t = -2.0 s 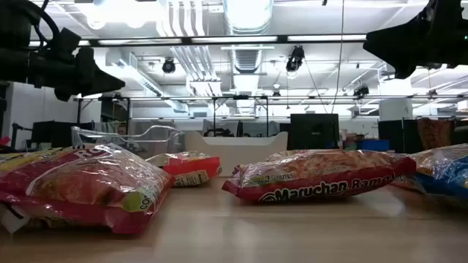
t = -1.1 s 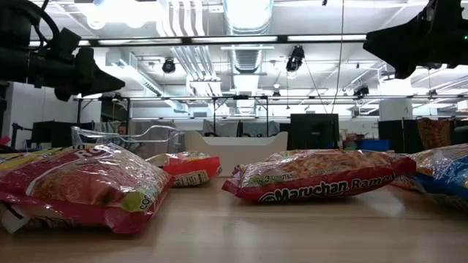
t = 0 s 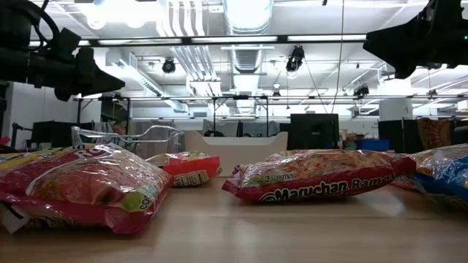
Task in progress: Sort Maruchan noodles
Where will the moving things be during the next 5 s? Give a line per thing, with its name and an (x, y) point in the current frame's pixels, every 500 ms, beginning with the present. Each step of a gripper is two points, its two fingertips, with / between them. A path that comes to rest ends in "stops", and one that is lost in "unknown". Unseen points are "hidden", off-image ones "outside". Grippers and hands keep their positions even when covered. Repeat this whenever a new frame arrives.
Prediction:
robot's left gripper: (120, 87)/(123, 85) (120, 87)/(123, 86) (120, 86)/(123, 84) (119, 85)/(121, 79) (122, 39)/(121, 31) (126, 13)/(123, 4) outside (195, 13)/(194, 8) (201, 34)/(202, 29) (200, 27)/(201, 21) (199, 28)/(197, 21)
robot's right gripper: (361, 50)/(359, 57) (361, 51)/(359, 57) (361, 51)/(359, 57) (361, 51)/(359, 57) (361, 50)/(359, 57) (362, 37)/(360, 48) (360, 28)/(357, 42) (332, 35)/(333, 50) (345, 62)/(354, 72) (358, 73)/(368, 80) (400, 85)/(405, 95)

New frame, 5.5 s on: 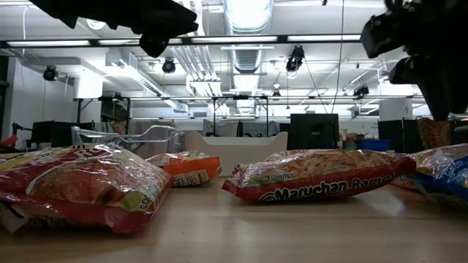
orange Maruchan noodle packet: (433, 171) (433, 171) (433, 171) (435, 169) (436, 169) (436, 169) (436, 169) (436, 169) (418, 169) (387, 170) (382, 170)
robot's left gripper: (197, 27)/(196, 19) (198, 28)/(196, 21) (199, 28)/(198, 21) (200, 27)/(199, 20) (201, 26)/(199, 18) (201, 25)/(200, 17) (202, 22)/(200, 14) outside outside outside outside
robot's right gripper: (466, 112)/(448, 119) outside/(451, 139) (466, 165)/(446, 163) (453, 167)/(452, 167) (447, 143)/(447, 143) (430, 105)/(430, 105) (425, 102)/(425, 102) outside/(466, 108) outside (369, 145)/(369, 145) (400, 95)/(400, 95)

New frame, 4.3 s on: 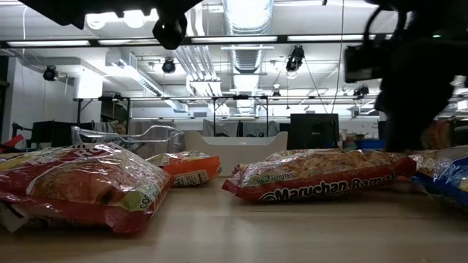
orange Maruchan noodle packet: (391, 170) (382, 170) (382, 170) (382, 170) (382, 170) (384, 167) (386, 163) (387, 155) (369, 105) (307, 65) (239, 58)
robot's left gripper: outside outside (303, 6)/outside (345, 60)/(349, 53) (358, 73)/(364, 67) (344, 35)/(348, 27) outside outside outside outside outside
robot's right gripper: (386, 159)/(386, 159) (385, 109)/(385, 109) (419, 90)/(419, 91) (444, 121)/(449, 131) (430, 135)/(439, 151) (415, 165)/(422, 176) (407, 171)/(410, 175) (405, 150)/(406, 153) (387, 99)/(387, 104) (322, 51)/(323, 57) (245, 47)/(246, 50)

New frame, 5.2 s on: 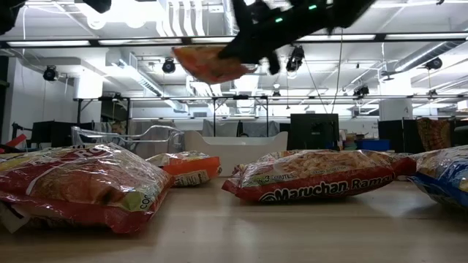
orange Maruchan noodle packet: (214, 64) (171, 88) (161, 102) (160, 116) (159, 143) (159, 149) stops
robot's left gripper: outside outside outside outside outside outside outside (163, 21)/(163, 21) (139, 76)/(139, 76) (113, 114)/(109, 109) (121, 142)/(115, 142)
robot's right gripper: (219, 57)/(222, 59) (181, 79)/(184, 80) (169, 93)/(172, 93) (168, 98)/(175, 100) (167, 99)/(177, 102) (176, 42)/(182, 47) (236, 31)/(237, 34) (286, 37)/(286, 40) (304, 57)/(303, 59) (317, 55)/(316, 57) (321, 62)/(319, 64)

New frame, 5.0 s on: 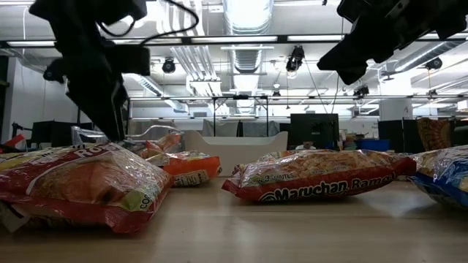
dark red Maruchan noodle packet: hidden hidden hidden (119, 143) (159, 144) (158, 151) (157, 155) stops
robot's left gripper: (121, 140)/(115, 140) (115, 164)/(109, 168) (112, 168)/(109, 170) (122, 147)/(122, 147) (161, 70)/(161, 70) (167, 73)/(167, 73) (170, 112)/(174, 111) (169, 143)/(178, 150) (170, 150)/(171, 150) (187, 63)/(187, 63) (167, 88)/(168, 87)
robot's right gripper: (320, 62)/(319, 64) (321, 62)/(320, 64) (322, 61)/(321, 63) (326, 61)/(325, 63) (326, 56)/(325, 58) (326, 56)/(325, 59) (328, 59)/(326, 61) (330, 64)/(328, 67) (329, 64)/(328, 66) (312, 42)/(311, 44) (306, 39)/(302, 51)

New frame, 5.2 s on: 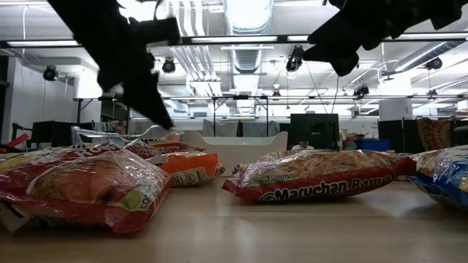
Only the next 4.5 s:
dark red Maruchan noodle packet: (157, 156) (146, 160) (153, 116) (166, 72) (178, 48) (194, 37) (239, 33) (339, 18) hidden hidden
robot's left gripper: (168, 120)/(171, 128) (165, 156)/(166, 161) (171, 98)/(171, 98) (177, 32)/(177, 32) (188, 9)/(188, 9) (191, 0)/outside outside outside stops
robot's right gripper: (308, 41)/(303, 55) (309, 42)/(304, 57) (296, 32)/(292, 46) (252, 31)/(250, 43) (222, 34)/(218, 45) (211, 29)/(210, 31) (248, 20)/(247, 21) outside/(388, 1) outside outside

